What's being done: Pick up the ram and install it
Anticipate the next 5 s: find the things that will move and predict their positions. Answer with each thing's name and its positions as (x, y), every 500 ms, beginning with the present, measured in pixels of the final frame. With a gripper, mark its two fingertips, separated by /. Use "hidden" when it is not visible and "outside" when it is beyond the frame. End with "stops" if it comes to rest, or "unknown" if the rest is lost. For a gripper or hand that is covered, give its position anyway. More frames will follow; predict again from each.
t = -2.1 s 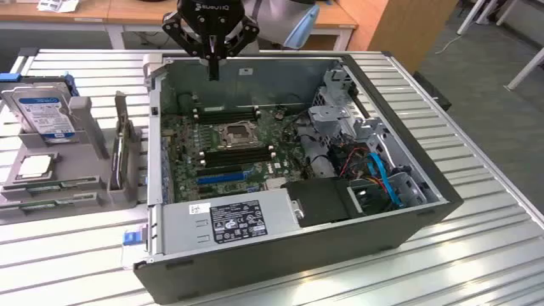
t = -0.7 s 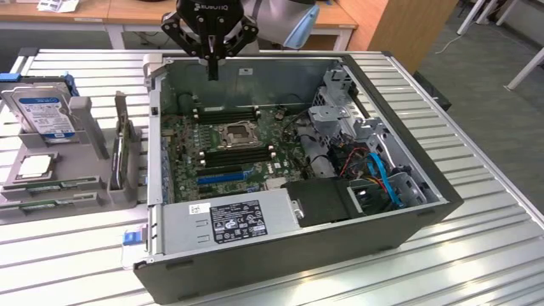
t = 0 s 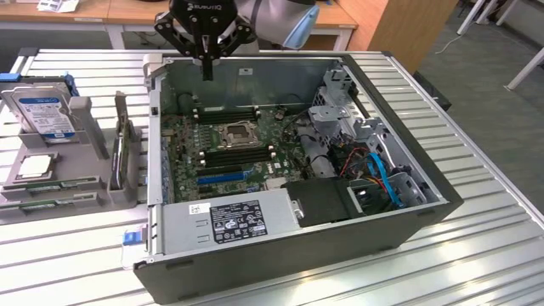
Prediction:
black robot gripper: (206, 80)/(211, 80) (199, 80)/(204, 80) (192, 81)/(197, 81) (184, 81)/(189, 81) (178, 81)/(183, 81) (171, 82)/(176, 82) (164, 82)/(170, 82) (158, 82)/(163, 82) (150, 82)/(156, 82) (144, 82)/(150, 82) (137, 83)/(143, 83)

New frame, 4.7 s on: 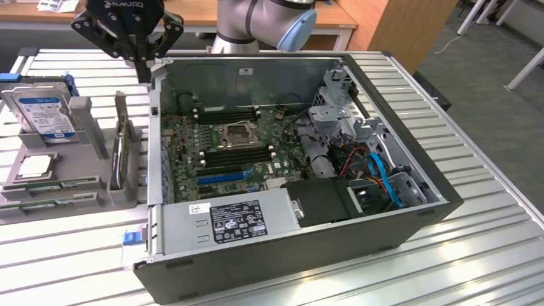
black robot gripper: (142, 82)/(148, 82) (134, 83)/(140, 83) (126, 83)/(132, 83) (117, 84)/(123, 84) (106, 84)/(113, 84) (96, 85)/(102, 85) (85, 85)/(92, 85) (76, 86)/(83, 86) (66, 86)/(73, 86) (57, 86)/(64, 86) (47, 87)/(54, 87)

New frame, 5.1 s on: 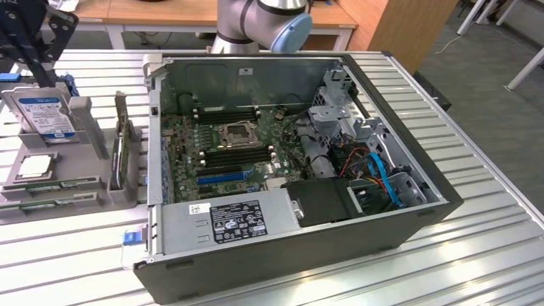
black robot gripper: (45, 88)/(52, 87) (37, 88)/(44, 87) (29, 88)/(37, 88) (22, 88)/(30, 88) (17, 89)/(25, 88) (13, 89)/(20, 88) (8, 89)/(16, 88) (3, 89)/(11, 88) (2, 90)/(10, 89) stops

